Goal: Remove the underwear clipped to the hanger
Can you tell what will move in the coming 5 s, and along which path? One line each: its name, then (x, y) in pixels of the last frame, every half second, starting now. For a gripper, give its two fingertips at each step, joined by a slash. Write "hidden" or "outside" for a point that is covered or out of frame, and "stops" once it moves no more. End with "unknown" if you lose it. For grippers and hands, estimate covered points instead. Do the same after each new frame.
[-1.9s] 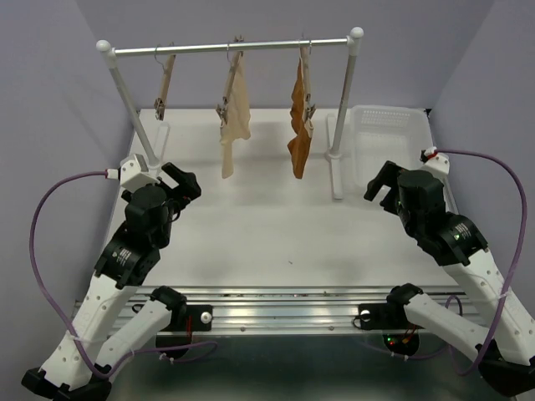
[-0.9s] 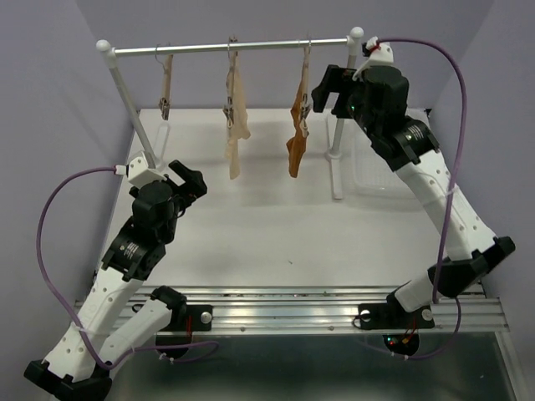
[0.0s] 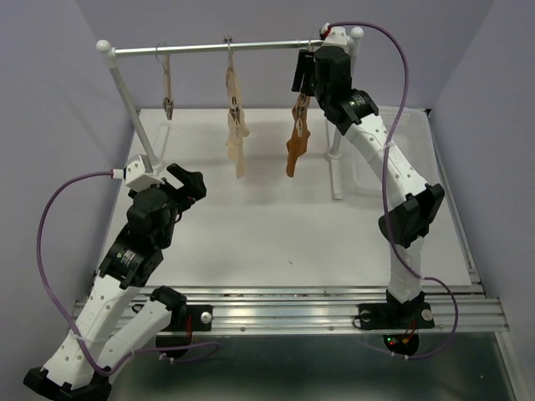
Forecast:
brown underwear: (299, 124) (311, 113) (300, 106) (300, 105) (307, 110) (314, 122) (330, 162) (335, 205) (333, 222) (332, 227) (331, 228)
wooden clip hanger: (304, 84) (312, 81) (308, 71) (304, 70) (311, 73) (320, 88) (334, 134) (340, 177) (335, 194) (333, 200) (330, 201)
robot's left gripper: (173, 187)/(200, 174) (174, 188)/(200, 174) (173, 187)/(199, 174) (172, 187)/(198, 174) (173, 187)/(199, 174) (177, 187)/(204, 174) (213, 158)/(239, 154) (269, 112)/(285, 143) (283, 152)/(281, 187) (284, 158)/(281, 193) (285, 170)/(281, 202)
robot's right gripper: (297, 74)/(318, 76) (308, 69)/(315, 70) (307, 74)/(310, 74) (304, 73)/(306, 73) (313, 71)/(315, 70) (314, 92)/(317, 91) (334, 138)/(337, 137) (335, 182)/(337, 180) (333, 205)/(335, 202) (333, 210)/(334, 207) (331, 210)/(332, 207)

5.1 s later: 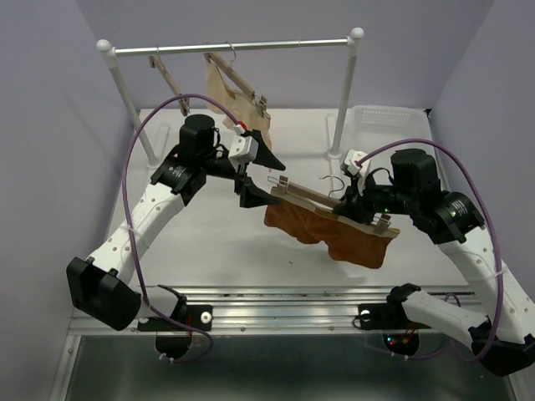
brown underwear: (331, 229) (329, 226) (329, 226) (329, 226) (338, 232) (383, 259) (367, 248) (363, 242) (348, 238) (323, 236) (310, 239)
wooden clip hanger: (329, 201) (328, 200) (328, 200) (329, 200) (329, 202) (330, 204) (336, 193) (346, 176) (354, 151) (332, 155) (327, 150)
robot's left gripper: (286, 170)/(281, 202) (286, 172)/(281, 201) (287, 174)/(282, 200) (287, 177)/(283, 195) (285, 188)/(285, 188) (285, 187)/(285, 188) (287, 165)/(283, 195) (261, 111)/(273, 143) (251, 156)/(263, 180) (290, 187)/(296, 206) (301, 187)/(304, 206)
robot's right gripper: (331, 210)/(332, 207) (330, 208)/(331, 206) (330, 209)/(331, 206) (330, 209)/(331, 206) (331, 211)/(332, 208) (331, 211)/(332, 208) (334, 200)/(335, 197) (344, 184)/(346, 182) (345, 160)/(348, 159) (324, 164)/(326, 164) (320, 161)/(322, 160)

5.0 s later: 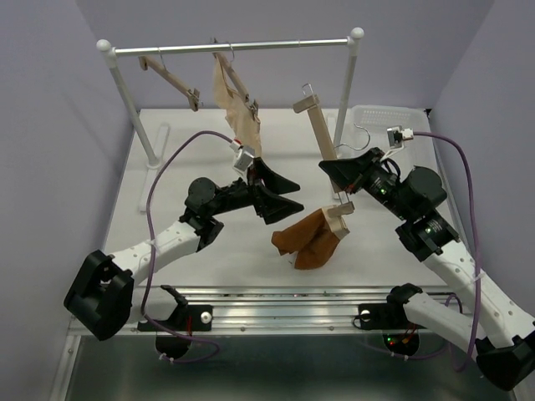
brown underwear: (310, 239) (306, 235) (309, 238) (310, 247) (311, 244) (307, 243) (300, 246) (298, 239) stops
wooden clip hanger: (327, 150) (323, 146) (318, 154) (318, 153) (315, 148) (304, 143) (298, 146) stops
robot's left gripper: (300, 186)/(303, 205) (317, 207)/(314, 220) (326, 210)/(323, 220) (328, 217)/(328, 219) (329, 215)/(329, 216) (325, 208)/(325, 210) (318, 210)/(319, 212) stops
robot's right gripper: (321, 160)/(322, 160) (316, 157)/(318, 157) (312, 162)/(313, 162) (313, 161)/(314, 160) (310, 170)/(318, 166) (315, 186)/(327, 180) (325, 203)/(335, 193) (315, 203)/(324, 196) (319, 200)/(324, 193) stops

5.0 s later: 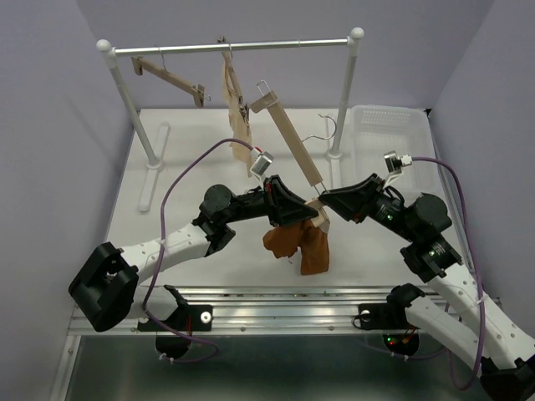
wooden clip hanger: (295, 145) (296, 144) (296, 143) (295, 144) (291, 145) (289, 145) (287, 144) (285, 143) (283, 143) (280, 146) (280, 149)
robot's right gripper: (319, 196)/(321, 193) (321, 191)/(323, 189) (321, 189)/(323, 188) (321, 191)/(323, 189) (319, 193)/(321, 191) (323, 194)/(327, 190) (320, 192)/(324, 188) (321, 190)/(323, 187) (322, 186)/(323, 184) (322, 184)/(323, 183) (323, 181)/(324, 180)

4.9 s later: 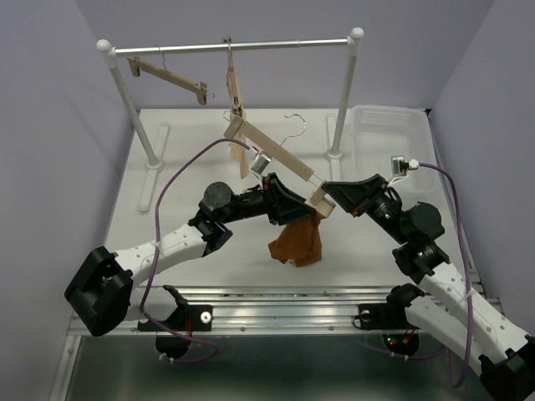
brown underwear: (299, 237) (303, 236) (288, 239) (270, 237) (260, 234) (256, 233) (255, 232) (256, 231) (267, 234) (280, 237) (290, 238)
wooden clip hanger: (278, 151) (290, 143) (302, 134) (316, 122) (318, 100) (314, 83) (310, 76) (314, 75) (321, 77) (322, 77) (317, 77)
robot's left gripper: (314, 204)/(316, 209) (314, 207)/(314, 207) (302, 212)/(302, 212) (281, 207)/(281, 207) (268, 201)/(268, 201) (264, 200)/(264, 200) (261, 200)/(261, 200) (261, 200)/(261, 200) (275, 202)/(275, 202) (286, 206)/(286, 206) (284, 202)/(292, 208)
robot's right gripper: (324, 182)/(325, 181) (332, 178)/(333, 178) (340, 170)/(342, 170) (350, 152)/(357, 151) (342, 129)/(350, 128) (341, 106)/(350, 105) (329, 101)/(338, 100) (321, 110)/(352, 106) (301, 196)/(313, 181) (286, 219)/(285, 203) (284, 216)/(284, 215)

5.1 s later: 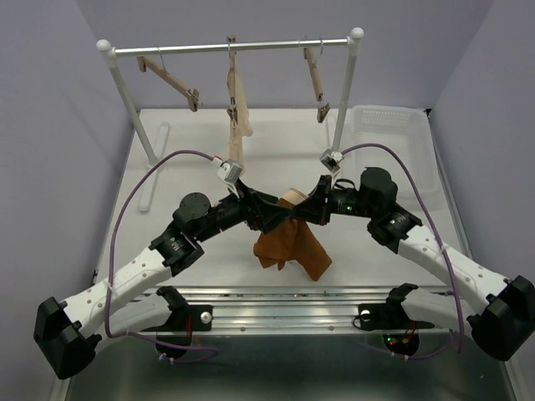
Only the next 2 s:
brown underwear: (292, 238) (354, 160) (370, 162) (385, 164) (385, 164)
robot's left gripper: (277, 198)/(293, 209) (241, 187)/(264, 191) (238, 191)/(262, 194) (235, 191)/(259, 194) (231, 192)/(256, 193)
robot's right gripper: (287, 212)/(287, 212) (373, 129)/(374, 129) (423, 103)/(424, 104) (399, 127)/(427, 141) (398, 167)/(425, 185)

